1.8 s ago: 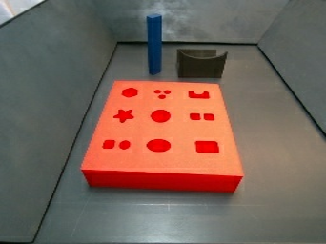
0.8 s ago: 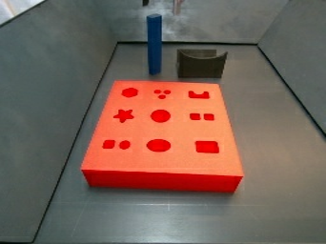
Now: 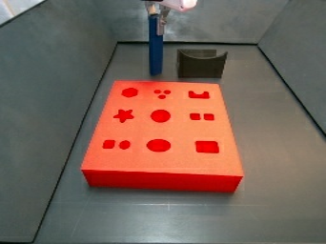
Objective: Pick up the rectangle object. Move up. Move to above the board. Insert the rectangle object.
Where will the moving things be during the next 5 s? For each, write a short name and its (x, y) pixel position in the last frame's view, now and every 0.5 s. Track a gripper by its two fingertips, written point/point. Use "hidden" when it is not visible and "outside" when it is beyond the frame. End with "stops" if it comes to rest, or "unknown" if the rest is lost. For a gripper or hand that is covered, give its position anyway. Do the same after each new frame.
blue rectangular peg: (156, 45) (156, 45) (154, 44) (154, 37) (155, 22) (156, 11) (157, 5) (157, 3) (156, 4) (154, 10) (155, 12)
gripper: (165, 37)/(152, 31) (163, 35)/(154, 31) (161, 35)/(151, 31) (161, 29)/(152, 25) (162, 8)/(152, 5) outside outside outside outside outside outside

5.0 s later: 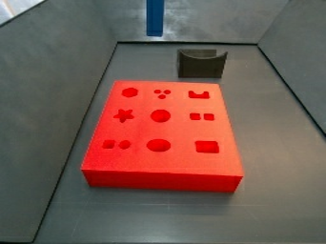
blue rectangular peg: (155, 12) (151, 20) (147, 27) (144, 33) (142, 38) (143, 44) (161, 64) (183, 67) (197, 75) (211, 82) (220, 84)
gripper: outside outside outside outside (152, 10)/(141, 1) (148, 26)/(145, 16) (166, 58)/(166, 43) (191, 52)/(191, 38) (202, 63)/(201, 49) (220, 79)/(217, 64) (235, 80)/(229, 66)

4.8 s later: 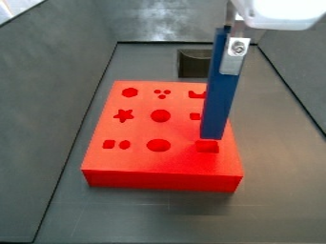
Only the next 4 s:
blue rectangular peg: (220, 83) (220, 87) (221, 92) (219, 98) (215, 103) (213, 109) (213, 116) (213, 123) (213, 127)
gripper: (230, 75)/(225, 61) (235, 84)/(228, 69) (234, 87)/(227, 72) (229, 92)/(222, 77) (225, 98)/(219, 83) (221, 105)/(216, 88) (222, 109)/(216, 92) (221, 126)/(216, 109) (221, 126)/(216, 109)

